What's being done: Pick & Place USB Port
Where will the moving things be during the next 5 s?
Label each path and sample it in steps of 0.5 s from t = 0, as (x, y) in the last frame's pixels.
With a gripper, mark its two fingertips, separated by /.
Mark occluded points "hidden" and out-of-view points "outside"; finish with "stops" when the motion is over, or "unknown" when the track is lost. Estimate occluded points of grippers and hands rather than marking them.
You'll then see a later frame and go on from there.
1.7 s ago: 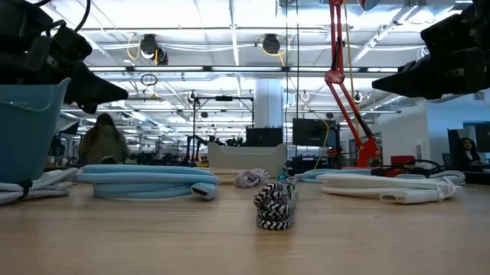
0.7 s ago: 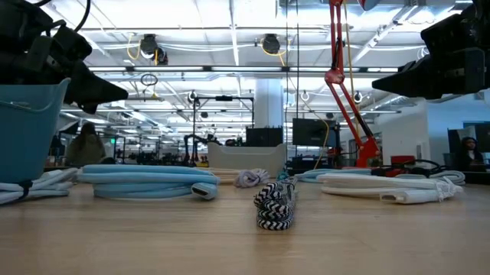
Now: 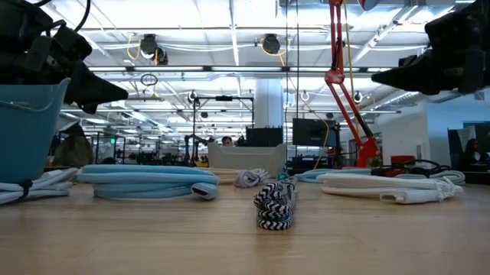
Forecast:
robot's left gripper: (129, 95)/(128, 94) (129, 95)/(128, 94) (110, 16)/(109, 12) outside (157, 3)/outside (161, 8)/(162, 4) (161, 9)/(162, 6) (161, 10)/(162, 7) (166, 19)/(166, 16) (165, 34)/(166, 31) (164, 34)/(165, 31)
robot's right gripper: (374, 85)/(374, 85) (370, 36)/(370, 36) (376, 37)/(376, 37) (376, 37)/(376, 37) outside outside outside (320, 49)/(321, 54) (350, 76)/(350, 82) (405, 101)/(403, 103) (434, 153)/(432, 151)

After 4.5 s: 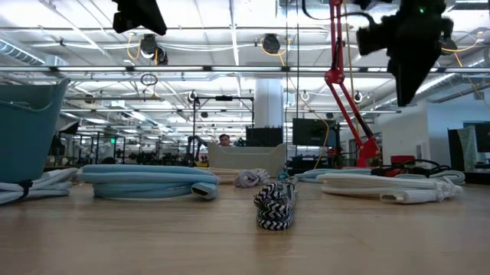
light gray cord bundle: (433, 178) (433, 178) (433, 178) (434, 178) (435, 179) (395, 155) (330, 87) (292, 14) (260, 23) (260, 85) (270, 117)
robot's left gripper: (165, 34)/(166, 31) (164, 34)/(165, 31) (164, 34)/(164, 31) (163, 32)/(164, 29) (164, 30)/(165, 27) (165, 30)/(166, 28) (165, 32)/(166, 30) (166, 35)/(167, 33) (173, 29)/(174, 27) (168, 22)/(169, 19) (165, 15)/(166, 12)
robot's right gripper: (405, 101)/(403, 103) (434, 153)/(432, 151) (423, 146)/(424, 143) (436, 167)/(440, 165) (440, 173)/(441, 173) (402, 154)/(402, 154) (309, 65)/(310, 66) (288, 3)/(288, 4) (252, 21)/(253, 22) (258, 87)/(259, 88) (265, 130)/(266, 131)

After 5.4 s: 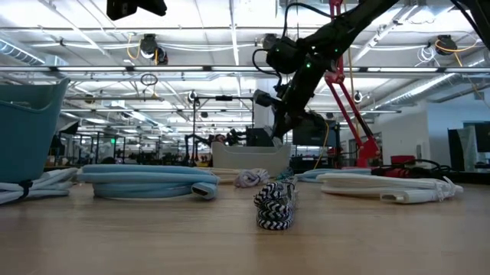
robot's left gripper: (165, 14)/(166, 11) (165, 15)/(166, 12) (165, 15)/(166, 12) (165, 15)/(166, 12) (166, 14)/(167, 11) (165, 12)/(165, 8) (166, 16)/(167, 12) (146, 75)/(146, 74) (142, 109)/(146, 108) (120, 120)/(137, 121) (119, 140)/(138, 144)
robot's right gripper: (274, 134)/(275, 134) (273, 133)/(276, 134) (266, 129)/(274, 131) (230, 60)/(234, 68) outside outside outside/(231, 7) (265, 58)/(263, 64) outside outside outside

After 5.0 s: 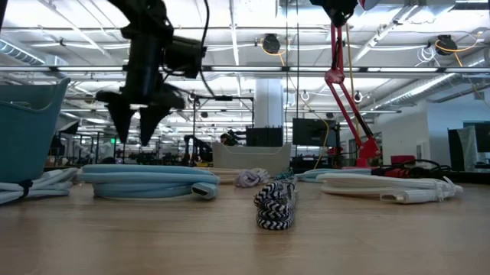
beige coiled USB cable: hidden hidden hidden hidden hidden hidden (131, 142) (132, 58) (62, 13) (2, 27) hidden
robot's left gripper: (119, 140)/(138, 144) (92, 165)/(114, 166) (101, 166)/(123, 167) (106, 166)/(128, 166) (93, 178)/(115, 178) (109, 177)/(113, 177) (121, 154)/(124, 153) (118, 65)/(121, 64) outside outside outside

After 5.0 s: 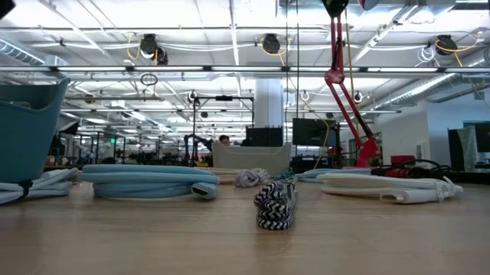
robot's left gripper: outside outside outside (83, 39)/(105, 33) (155, 62)/(169, 55) (181, 67)/(195, 58) (182, 65)/(192, 55) (181, 59)/(189, 50) stops
robot's right gripper: outside outside outside outside outside (301, 34)/(305, 41) (279, 55)/(285, 61) (270, 109)/(276, 115) (274, 117)/(280, 121) (240, 76)/(242, 81) (288, 127)/(294, 129)

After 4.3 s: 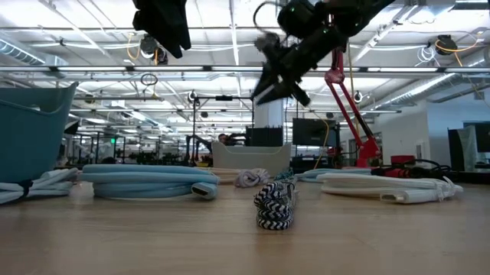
robot's left gripper: (181, 56)/(189, 48) (180, 56)/(188, 48) (182, 56)/(190, 48) (179, 52)/(187, 43) (179, 51)/(186, 42) (177, 51)/(185, 42) (175, 51)/(183, 43) (175, 51)/(183, 43) (175, 51)/(182, 43) (174, 52)/(181, 44) (171, 53)/(179, 46)
robot's right gripper: (247, 89)/(252, 95) (277, 118)/(281, 120) (280, 136)/(290, 140) (279, 154)/(291, 158) (275, 152)/(287, 156) (276, 167)/(289, 171) (278, 169)/(290, 172) (284, 171)/(284, 171) (281, 156)/(284, 159) (284, 149)/(283, 145) (281, 145)/(280, 143)

